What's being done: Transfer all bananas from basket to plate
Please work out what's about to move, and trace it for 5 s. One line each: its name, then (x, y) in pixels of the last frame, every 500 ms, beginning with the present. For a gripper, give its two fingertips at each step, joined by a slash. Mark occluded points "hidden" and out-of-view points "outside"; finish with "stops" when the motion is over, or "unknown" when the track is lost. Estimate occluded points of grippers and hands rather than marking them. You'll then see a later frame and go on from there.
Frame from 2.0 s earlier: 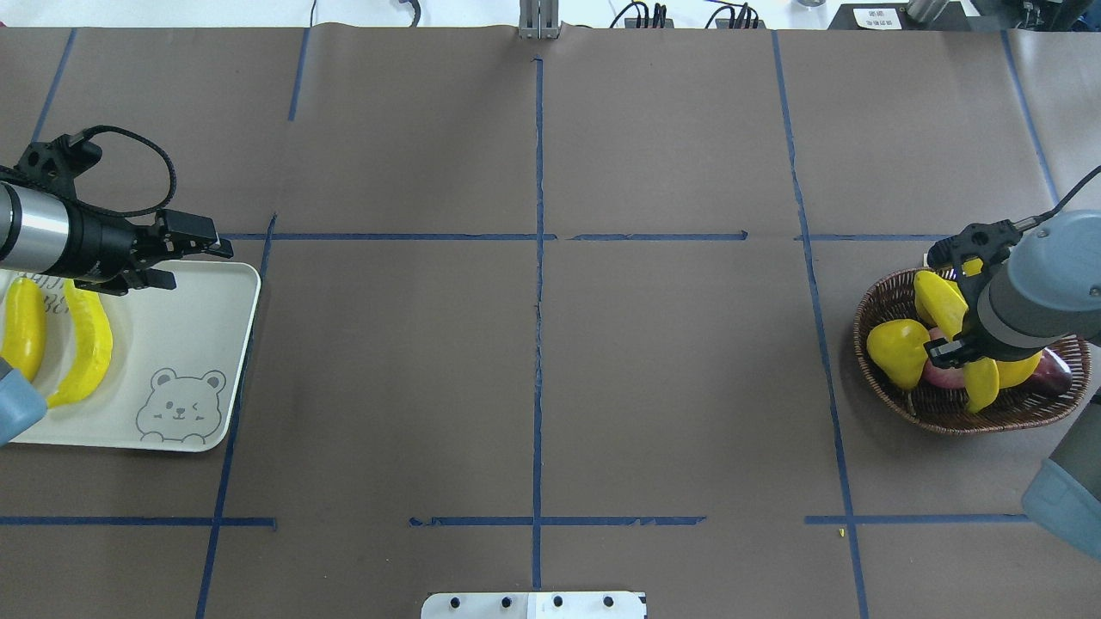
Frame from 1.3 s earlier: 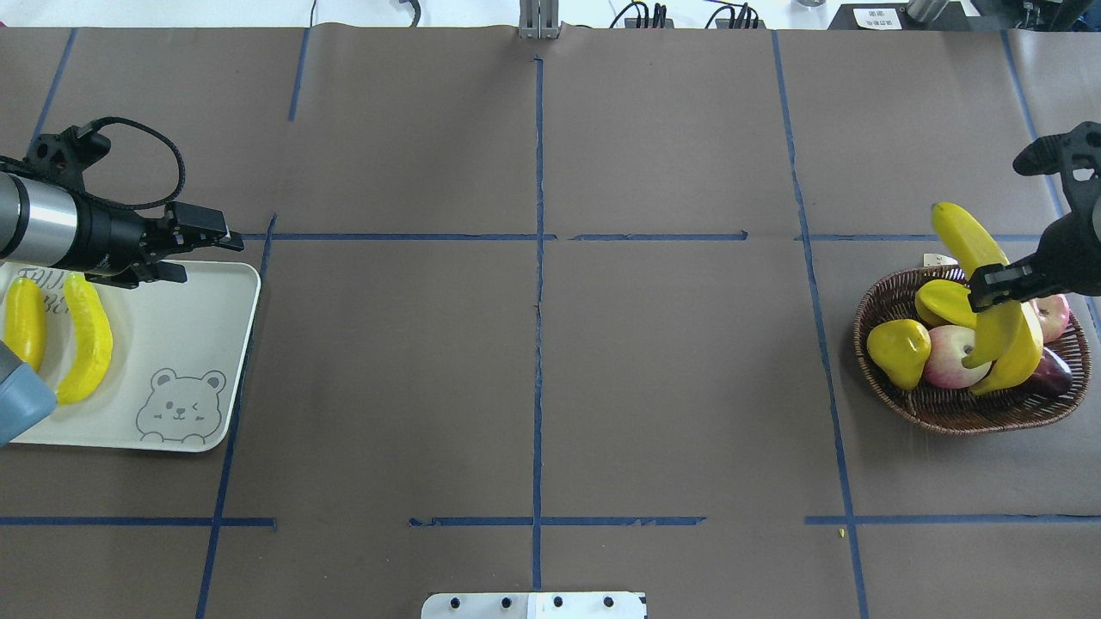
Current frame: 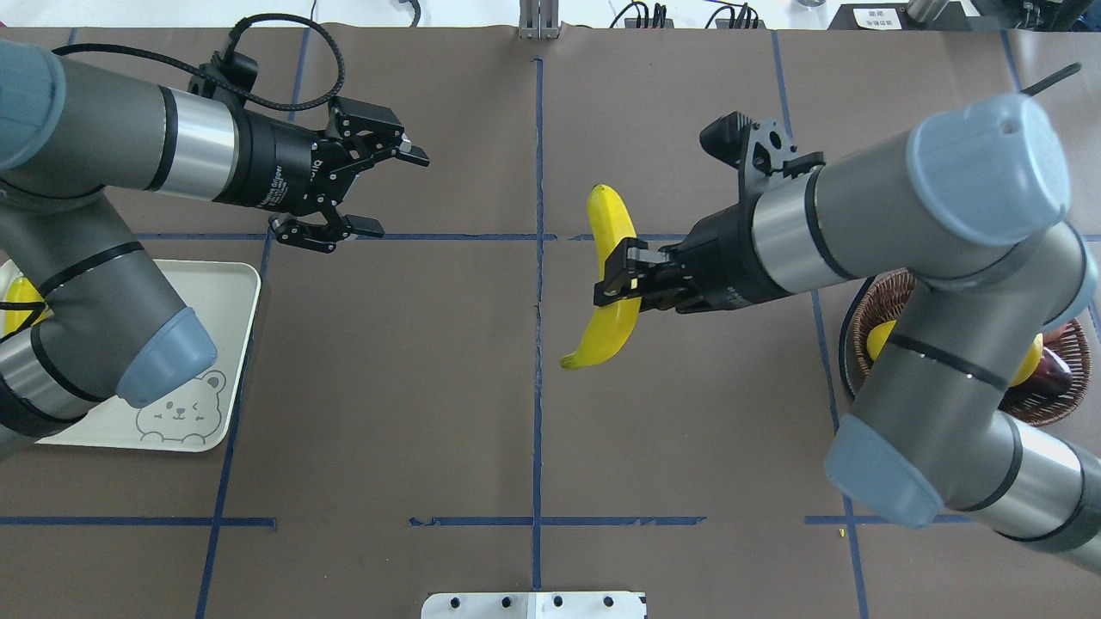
yellow banana: (611, 279) (570, 313) (548, 336) (545, 345) (545, 348) (547, 356) (525, 347) (401, 310) (232, 314) (157, 335) (138, 344)
robot's left gripper: (381, 228)/(422, 165) (454, 271)/(500, 208) (502, 298)/(550, 239) (521, 317)/(569, 262) (533, 323)/(573, 277) (548, 313)/(566, 294) (536, 305)/(555, 287) (405, 273)/(423, 259) (223, 290)/(243, 283) (157, 313)/(178, 306) (130, 325)/(152, 318)
robot's right gripper: (602, 294)/(628, 301) (549, 339)/(576, 345) (534, 354)/(561, 360) (531, 358)/(558, 364) (530, 359)/(557, 365) (528, 356)/(561, 363) (518, 342)/(590, 358) (559, 313)/(630, 333) (604, 294)/(671, 316) (618, 286)/(684, 309) (627, 283)/(693, 306)

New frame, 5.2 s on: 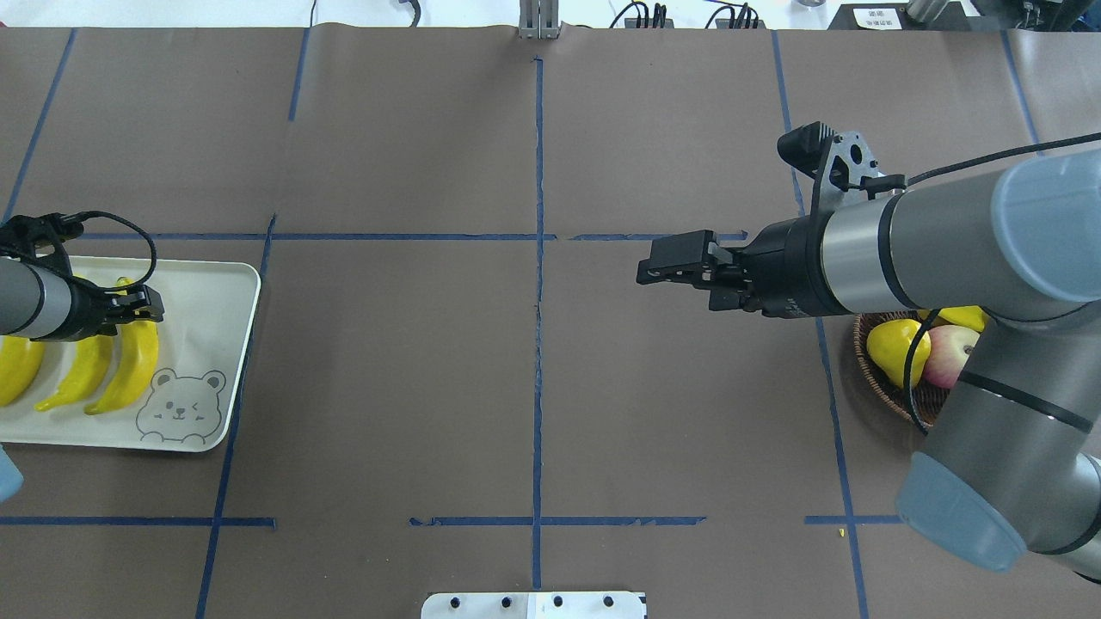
darker yellow banana: hidden (1010, 325) (1010, 325) (1010, 325) (1010, 325) (1010, 325) (1022, 320) (1035, 315) (918, 274) (799, 233) (666, 240)
robot's left gripper: (119, 326)/(155, 316) (117, 316)/(181, 298) (137, 303)/(200, 284) (146, 298)/(209, 279) (150, 297)/(213, 278) (152, 296)/(215, 277) (153, 296)/(215, 277) (153, 296)/(215, 277) (168, 291)/(229, 271) (280, 269)/(333, 235) (400, 262)/(449, 212)
robot's right gripper: (640, 275)/(705, 299) (715, 258)/(783, 278) (894, 305)/(964, 302) (986, 339)/(1045, 338) (1016, 361)/(1074, 364) (1000, 350)/(1058, 353) (996, 346)/(1048, 349) (1033, 330)/(1057, 333) (1042, 272)/(1062, 277) (830, 222)/(851, 230) (661, 258)/(685, 267)

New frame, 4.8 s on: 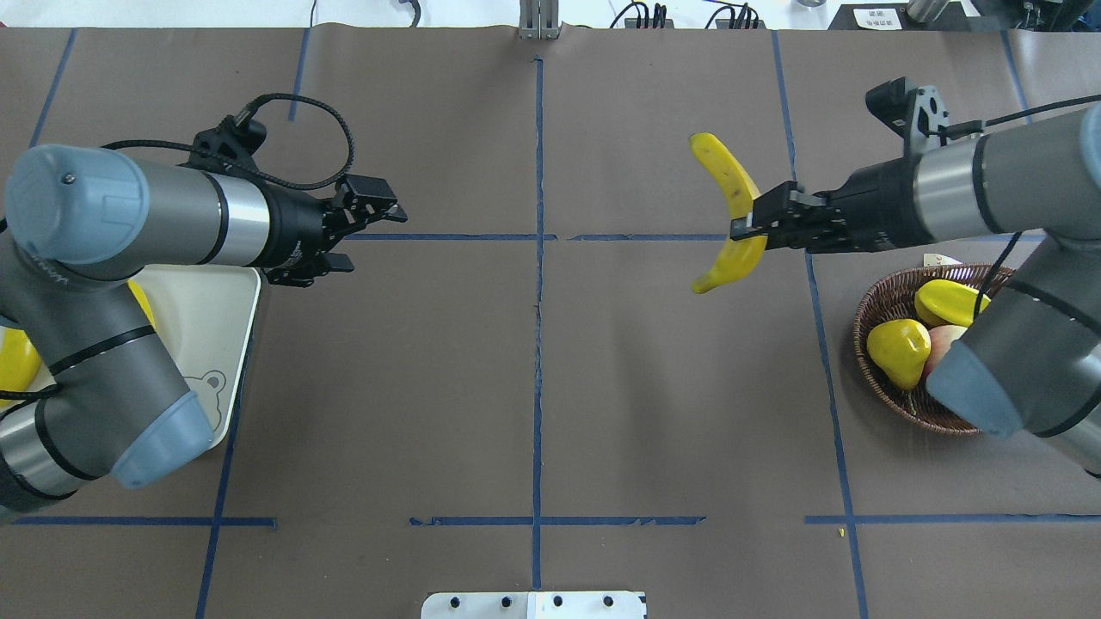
darker yellow banana: (735, 212) (586, 273) (540, 305) (523, 323) (522, 327) (510, 325) (458, 313) (321, 311) (184, 310) (171, 320) (178, 331)
robot's left gripper: (348, 261)/(397, 217) (435, 265)/(484, 214) (469, 276)/(521, 225) (485, 298)/(538, 249) (510, 288)/(535, 266) (512, 283)/(530, 267) (454, 270)/(472, 257) (292, 268)/(312, 260) (179, 279)/(200, 273) (165, 293)/(186, 286) (182, 314)/(203, 308)
robot's right gripper: (733, 231)/(755, 241) (579, 291)/(607, 299) (516, 336)/(546, 341) (510, 338)/(541, 343) (510, 339)/(541, 344) (499, 338)/(555, 347) (504, 331)/(577, 344) (525, 317)/(600, 333) (535, 309)/(609, 325) (543, 306)/(617, 323) (549, 304)/(622, 321)

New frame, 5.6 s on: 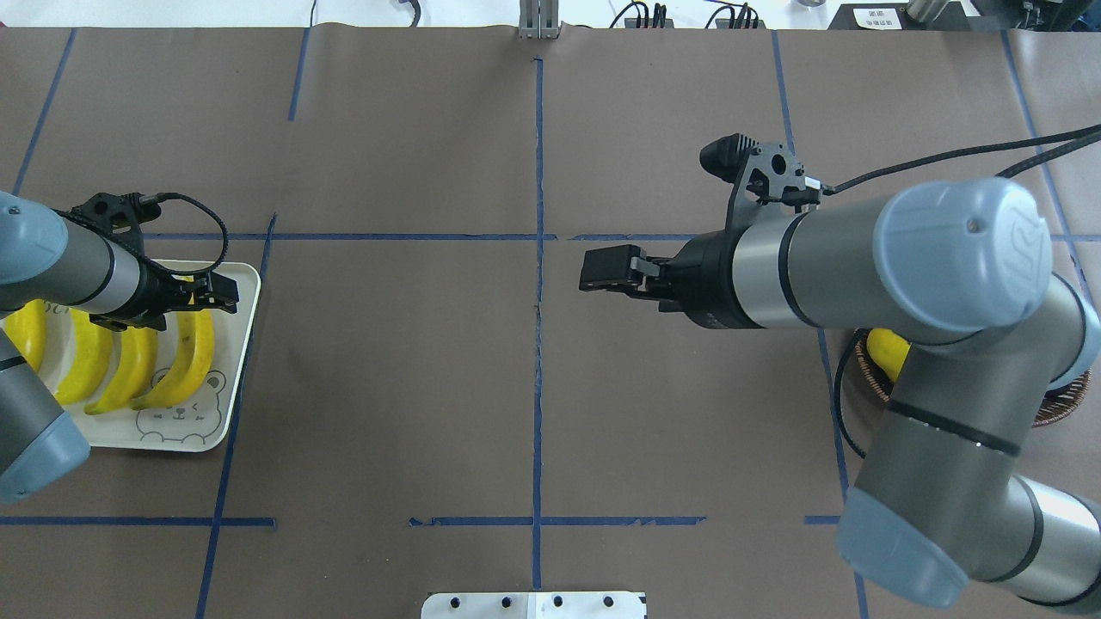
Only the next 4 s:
robot's left gripper: (169, 322)/(229, 308) (111, 269)/(180, 258) outside/(6, 222) outside outside outside outside stops
robot's right gripper: (583, 281)/(656, 301) (701, 225)/(777, 232) (880, 203)/(953, 189) outside outside outside outside outside outside

